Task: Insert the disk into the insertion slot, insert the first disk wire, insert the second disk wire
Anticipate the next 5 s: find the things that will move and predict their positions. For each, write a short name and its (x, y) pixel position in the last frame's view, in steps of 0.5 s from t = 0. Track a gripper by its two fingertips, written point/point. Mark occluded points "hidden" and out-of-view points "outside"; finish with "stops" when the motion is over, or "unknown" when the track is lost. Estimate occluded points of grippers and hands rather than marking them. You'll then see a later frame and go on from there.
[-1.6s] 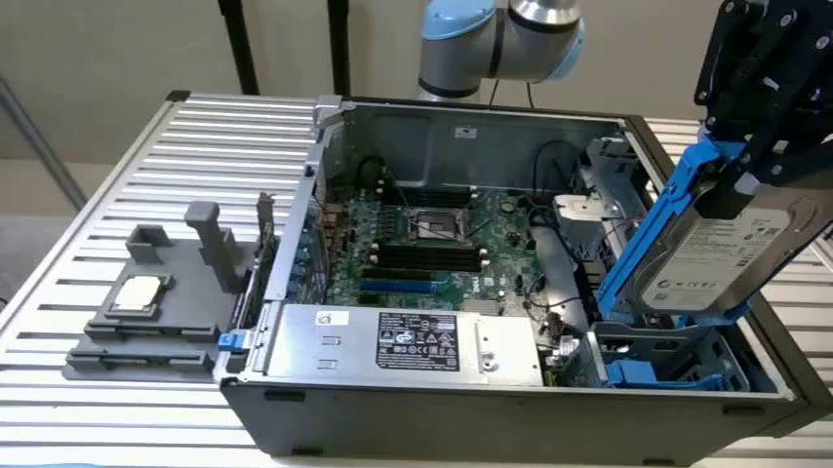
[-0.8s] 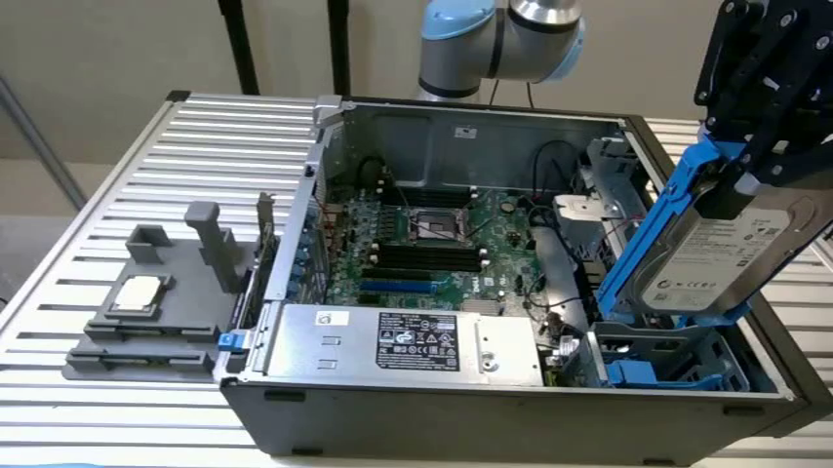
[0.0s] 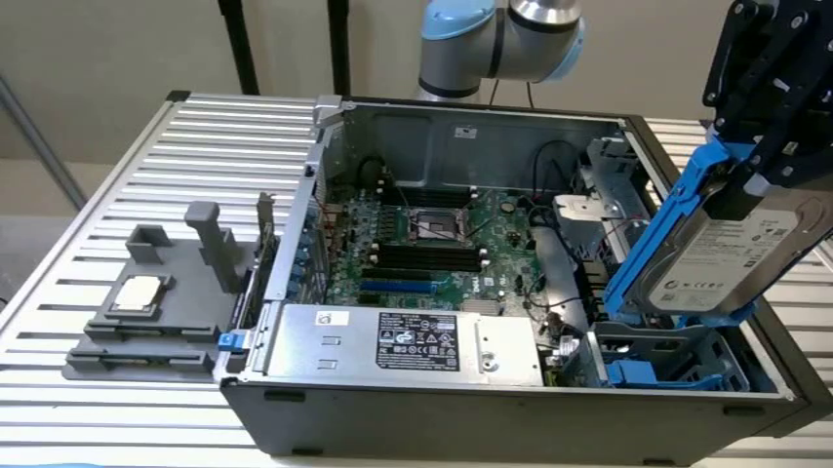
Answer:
hard disk in blue caddy: (722, 239) (728, 241) (733, 243) (738, 245) (743, 247) (740, 254) (734, 262) (728, 270) (722, 275) (718, 279) (714, 284)
black robot gripper: (725, 213)/(715, 194) (732, 215)/(722, 196) (740, 218)/(729, 198) (747, 220)/(736, 200) (755, 222)/(743, 202) (751, 232)/(740, 212) (745, 243)/(735, 223) (739, 253)/(729, 234) (732, 258)/(722, 239) (728, 264)/(717, 244) (723, 270)/(713, 250)

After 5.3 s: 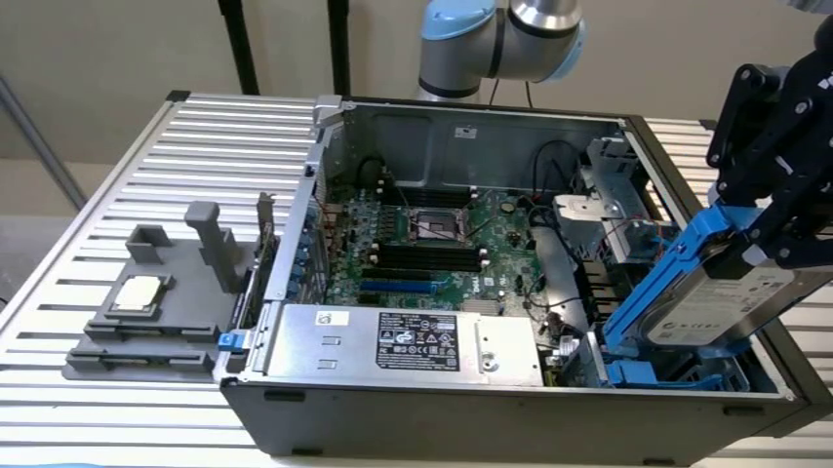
black robot gripper: (721, 273)/(711, 254) (719, 275)/(709, 255) (718, 276)/(708, 257) (716, 278)/(706, 258) (715, 279)/(704, 260) (712, 280)/(702, 261) (710, 281)/(699, 262) stops

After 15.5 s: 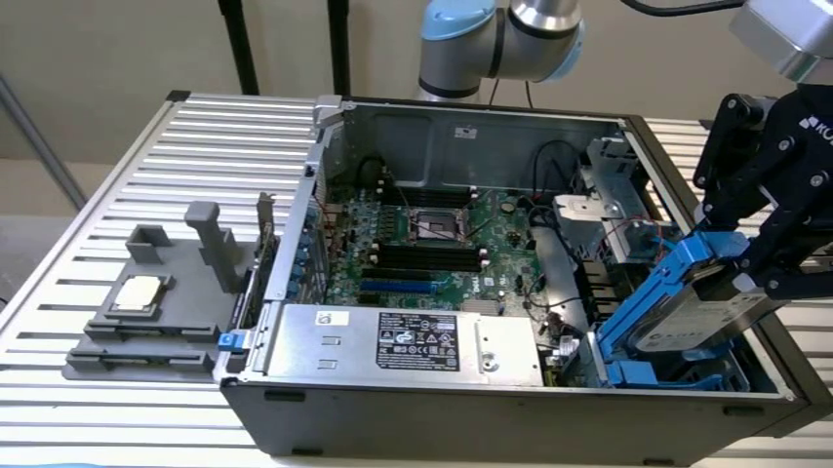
black robot gripper: (711, 295)/(696, 266) (709, 293)/(697, 268) (708, 290)/(698, 270) (714, 284)/(704, 264) (718, 279)/(708, 260) (718, 279)/(708, 260) (718, 281)/(708, 262) (718, 283)/(707, 263) (715, 286)/(705, 266) stops

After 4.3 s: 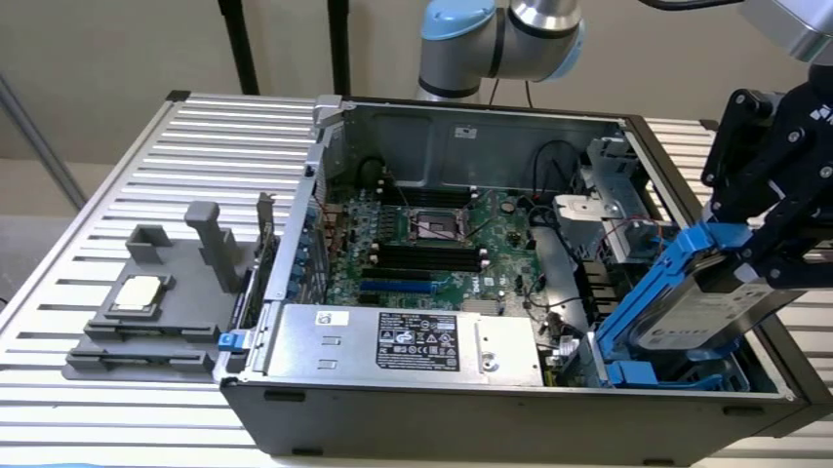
hard disk in blue caddy: (700, 295) (699, 298) (694, 304) (685, 315) (676, 326) (667, 337) (651, 358) (638, 373) stops
black robot gripper: (713, 287)/(703, 268) (712, 290)/(702, 270) (712, 292)/(700, 270) (711, 295)/(696, 267) (710, 299)/(693, 264) (710, 302)/(689, 261) (709, 304)/(687, 260) (711, 304)/(689, 260) (713, 304)/(691, 260) (707, 291)/(696, 270) (703, 283)/(699, 276)

